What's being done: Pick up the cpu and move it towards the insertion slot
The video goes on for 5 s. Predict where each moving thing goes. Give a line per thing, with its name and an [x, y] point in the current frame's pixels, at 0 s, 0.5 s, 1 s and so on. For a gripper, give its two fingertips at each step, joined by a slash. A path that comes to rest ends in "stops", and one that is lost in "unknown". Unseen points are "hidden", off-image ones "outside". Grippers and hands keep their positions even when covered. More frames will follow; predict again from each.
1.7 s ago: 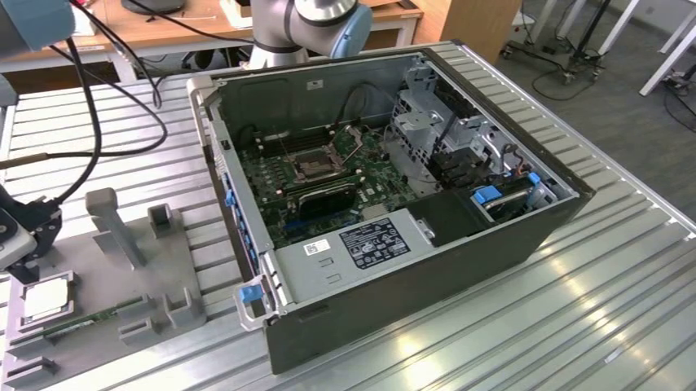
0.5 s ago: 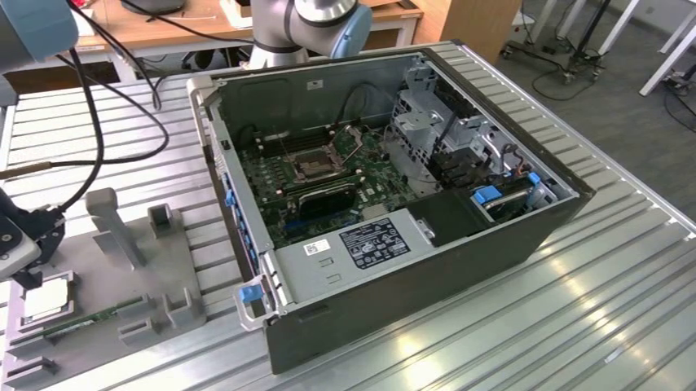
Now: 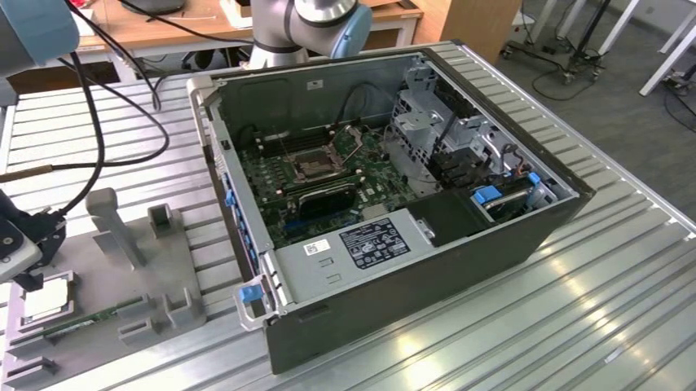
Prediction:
black two-finger gripper: [30, 290]/[37, 288] [30, 292]/[37, 289] [30, 292]/[37, 290] [30, 292]/[37, 290] [25, 294]/[43, 288] [20, 296]/[49, 285] [13, 298]/[55, 283] [6, 299]/[61, 281] [1, 301]/[66, 279] stops

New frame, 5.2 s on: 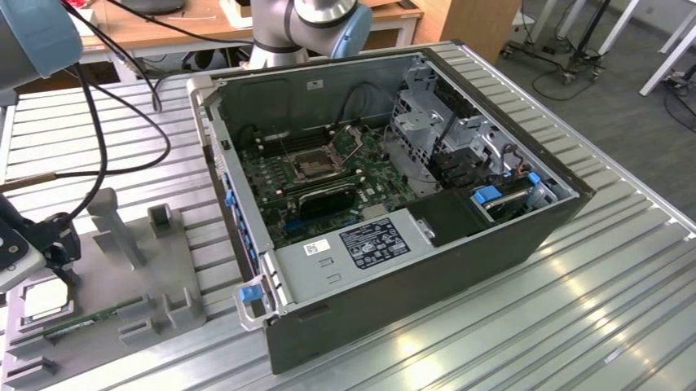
black two-finger gripper: [4, 305]/[70, 281] [5, 306]/[70, 282] [6, 307]/[71, 283] [8, 307]/[73, 285] [10, 308]/[73, 285] [12, 310]/[75, 287] [14, 312]/[76, 288] stops

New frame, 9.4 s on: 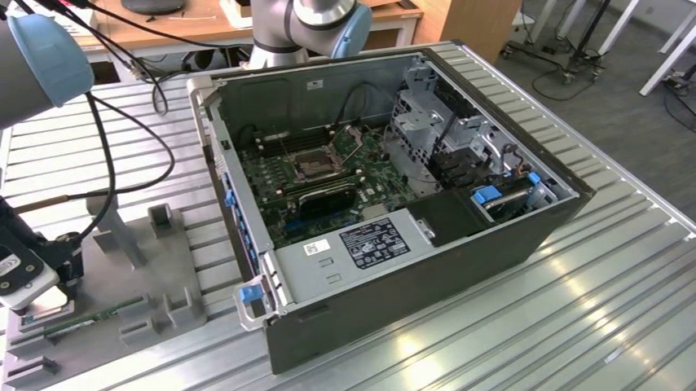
silver square CPU: [47, 298] [45, 296] [43, 295] [41, 293] [40, 292] [40, 291] [39, 291] [36, 289] [34, 287] [31, 284] [29, 282]
black two-finger gripper: [24, 314]/[72, 296] [22, 312]/[70, 295] [20, 311]/[68, 293] [18, 309]/[66, 291] [16, 308]/[65, 290] [16, 308]/[65, 289] [15, 307]/[64, 289] [12, 305]/[62, 287] [9, 303]/[60, 285] [6, 300]/[57, 282] [4, 298]/[55, 280]

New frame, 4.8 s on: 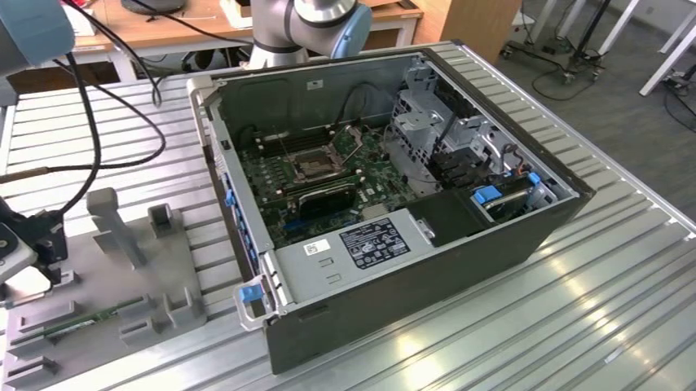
silver square CPU: [29, 282] [28, 281] [26, 279] [24, 277] [22, 275] [20, 273] [16, 271] [12, 268] [9, 265] stops
black two-finger gripper: [4, 299]/[55, 280] [3, 297]/[54, 278] [2, 295]/[52, 277] [1, 293]/[50, 275] [0, 292]/[49, 273] [0, 290]/[46, 271] [0, 287]/[43, 269] [0, 284]/[40, 266] [0, 282]/[37, 263] stops

